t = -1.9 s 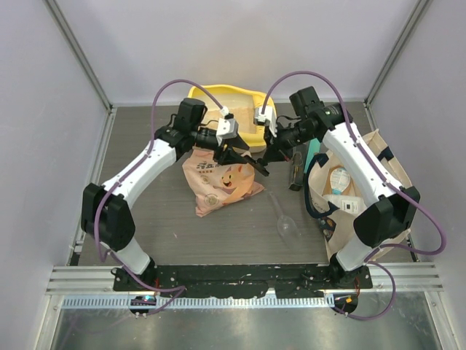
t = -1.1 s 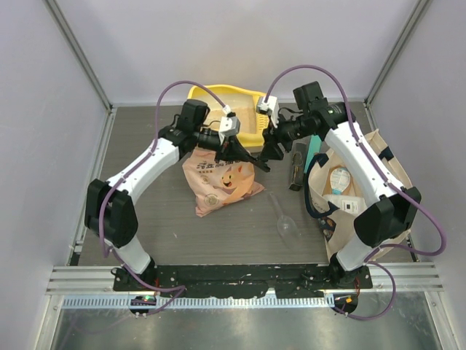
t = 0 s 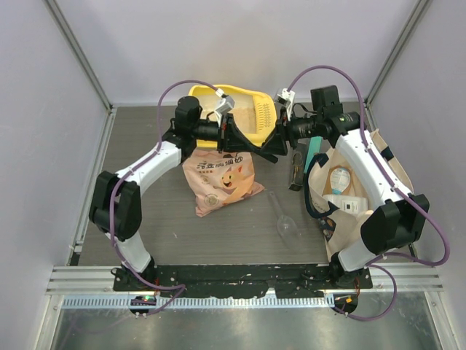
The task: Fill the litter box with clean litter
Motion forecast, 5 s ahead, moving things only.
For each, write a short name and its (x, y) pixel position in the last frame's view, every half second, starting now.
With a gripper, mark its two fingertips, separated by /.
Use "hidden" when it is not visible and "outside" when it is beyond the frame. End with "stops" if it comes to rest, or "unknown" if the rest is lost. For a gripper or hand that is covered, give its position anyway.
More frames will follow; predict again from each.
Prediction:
black bag clip: (264, 155) (263, 156) (263, 156) (263, 155) (263, 154) (264, 153) (263, 151) (263, 146) (265, 136) (265, 136) (261, 144)
robot's left gripper: (253, 148)/(253, 149) (254, 146)/(254, 151) (255, 149)/(255, 150) (256, 148)/(256, 148) (256, 145)/(255, 150) (256, 147)/(256, 148) (255, 145)/(255, 145) (255, 142)/(254, 146) (250, 138)/(250, 143) stops
robot's right gripper: (262, 151)/(265, 142) (261, 150)/(263, 146) (260, 149)/(262, 145) (260, 151)/(265, 142) (260, 150)/(262, 146) (259, 149)/(262, 143) (256, 148)/(261, 142) (257, 145)/(259, 142) (261, 134)/(262, 133) (260, 131)/(262, 131) (256, 144)/(258, 141)

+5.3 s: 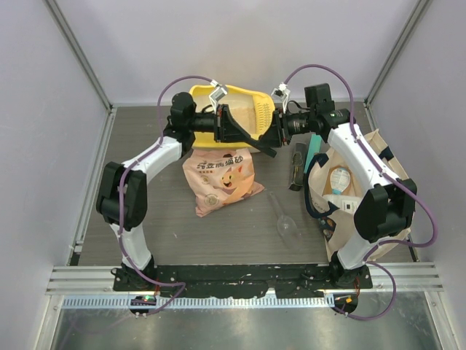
black bag clip: (262, 147) (263, 148) (263, 149) (261, 149) (260, 148) (259, 147) (260, 147) (259, 144) (262, 139) (267, 128) (262, 146)
robot's left gripper: (251, 139)/(251, 139) (253, 141)/(252, 142) (252, 143)/(252, 143) (250, 142)/(250, 142) (250, 139)/(249, 143) (250, 141)/(250, 142) (250, 141)/(250, 141) (250, 138)/(249, 142) (225, 120)/(226, 123) (228, 136)/(231, 150) (229, 152)/(230, 168)
robot's right gripper: (257, 145)/(258, 142) (256, 145)/(258, 143) (261, 129)/(268, 124) (257, 141)/(262, 135) (258, 141)/(259, 139) (257, 140)/(259, 138) (256, 140)/(259, 137) (257, 139)/(258, 138) (264, 130)/(264, 131) (267, 120)/(268, 120) (261, 140)/(262, 138)

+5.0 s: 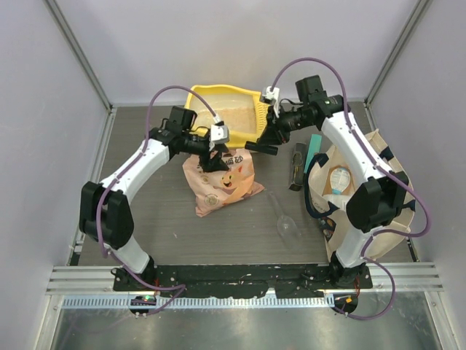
black bag clip: (261, 148) (256, 146) (258, 154) (258, 157) (264, 154) (270, 152) (267, 160) (262, 163) (254, 163) (244, 165) (238, 170)
robot's left gripper: (228, 152)/(229, 168) (225, 157)/(226, 173) (228, 153)/(230, 167) (239, 155)/(238, 168) (239, 166)/(237, 173) (240, 169)/(240, 170) (240, 170)/(240, 170) (241, 168)/(240, 172) (227, 160)/(227, 167) (219, 167)/(218, 173) (217, 171)/(217, 176)
robot's right gripper: (260, 143)/(260, 140) (252, 142)/(252, 140) (254, 151)/(254, 149) (254, 155)/(254, 152) (255, 154)/(255, 152) (266, 148)/(266, 145) (262, 161)/(262, 159) (258, 162)/(257, 159) (250, 160)/(249, 157) (241, 164)/(240, 161) (232, 166)/(232, 163)

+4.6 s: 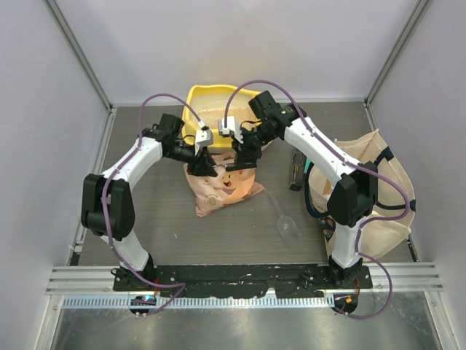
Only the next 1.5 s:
robot's left gripper: (218, 169)/(218, 175) (216, 170)/(216, 176) (214, 168)/(215, 175) (201, 154)/(204, 164)
robot's right gripper: (236, 164)/(236, 161) (233, 168)/(233, 165) (234, 167)/(235, 160) (236, 146)/(246, 133)

